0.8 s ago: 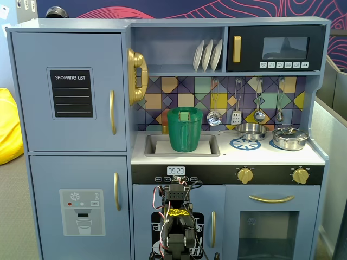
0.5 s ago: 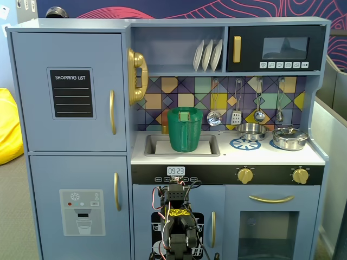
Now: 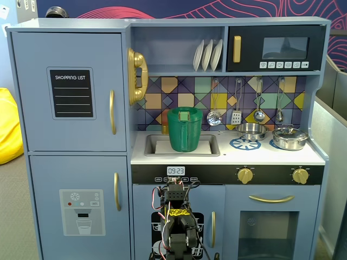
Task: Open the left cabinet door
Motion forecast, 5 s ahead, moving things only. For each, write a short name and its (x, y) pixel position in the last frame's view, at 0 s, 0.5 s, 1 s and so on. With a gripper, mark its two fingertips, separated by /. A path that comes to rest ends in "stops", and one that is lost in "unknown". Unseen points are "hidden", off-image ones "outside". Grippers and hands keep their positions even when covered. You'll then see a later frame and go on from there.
blue cabinet door with shopping list: (71, 93) (71, 93) (71, 93) (71, 93) (71, 93) (67, 96) (65, 97) (65, 97) (58, 99) (50, 102) (49, 102)
black robot gripper: (168, 203)/(176, 203) (140, 198)/(152, 192) (123, 162)/(138, 157) (108, 132)/(125, 127) (98, 126)/(115, 120) (88, 126)/(103, 118) (97, 127)/(112, 120) (119, 126)/(135, 123) (106, 130)/(120, 125) (85, 135)/(95, 126) (120, 159)/(130, 153)

